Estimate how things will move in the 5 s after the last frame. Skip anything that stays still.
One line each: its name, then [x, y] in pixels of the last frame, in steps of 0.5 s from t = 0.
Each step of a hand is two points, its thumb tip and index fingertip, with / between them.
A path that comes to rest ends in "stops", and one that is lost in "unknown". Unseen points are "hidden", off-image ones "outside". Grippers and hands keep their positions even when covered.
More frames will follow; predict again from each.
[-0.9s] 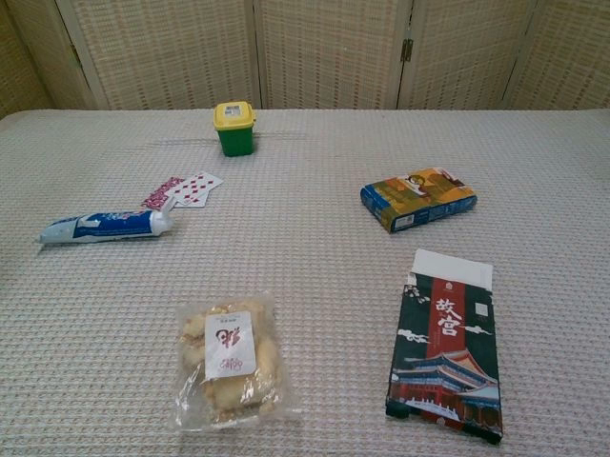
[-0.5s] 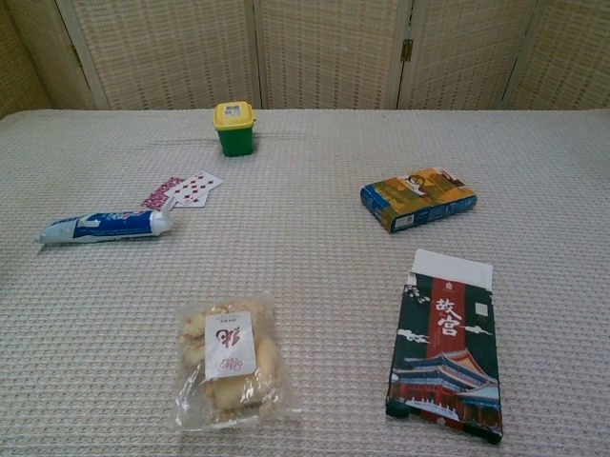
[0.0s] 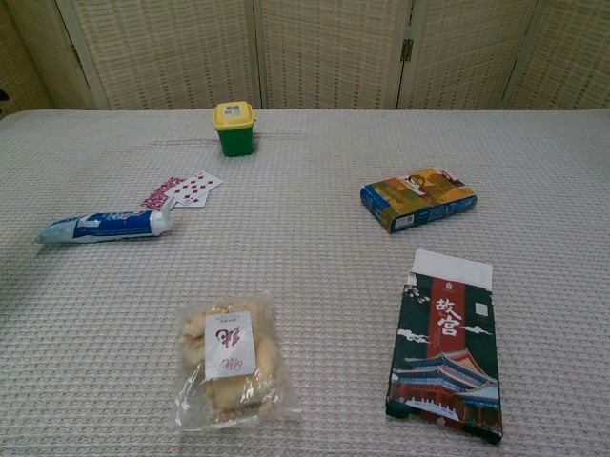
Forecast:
blue and white toothpaste tube: [107, 227] [107, 227] [107, 227] [103, 224] [101, 223] [98, 223] [106, 213] [139, 193] [176, 175] [199, 177] [217, 181]
left robot hand: outside outside [122, 228]/[153, 168] [104, 233]/[132, 181] [97, 233]/[116, 201] [99, 232]/[106, 210] [107, 222]/[110, 200] [139, 204]/[143, 177] [174, 186]/[181, 156] [196, 190]/[205, 159] [213, 194]/[222, 161]
right robot hand: outside outside outside outside outside outside outside [608, 119]/[560, 20] [503, 162]/[437, 73] [392, 178]/[327, 101] [337, 194]/[279, 121]

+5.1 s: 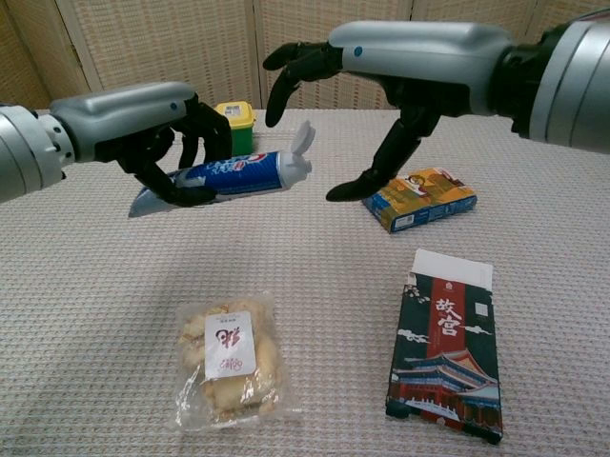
blue and white toothpaste tube: [220, 182] [212, 175] [213, 167] [220, 163] [233, 146] [233, 133] [228, 121] [226, 113] [224, 110] [209, 131] [158, 198]
left robot hand: [216, 194]/[226, 162] [208, 187]/[216, 155] [206, 179]/[213, 147] [211, 179]/[217, 145] [222, 166]/[227, 129] [225, 156]/[228, 117] [223, 144]/[224, 105] [221, 142]/[221, 98] [218, 138]/[218, 95] [202, 153]/[204, 114] [157, 209]/[164, 181]
right robot hand: [326, 197]/[270, 125] [357, 205]/[306, 139] [356, 217]/[315, 166] [341, 177]/[274, 57] [278, 141]/[238, 4] [242, 115]/[227, 2] [221, 96]/[214, 0] [198, 73]/[200, 0] [205, 47]/[221, 0] [281, 17]/[288, 0] [407, 79]/[384, 2]

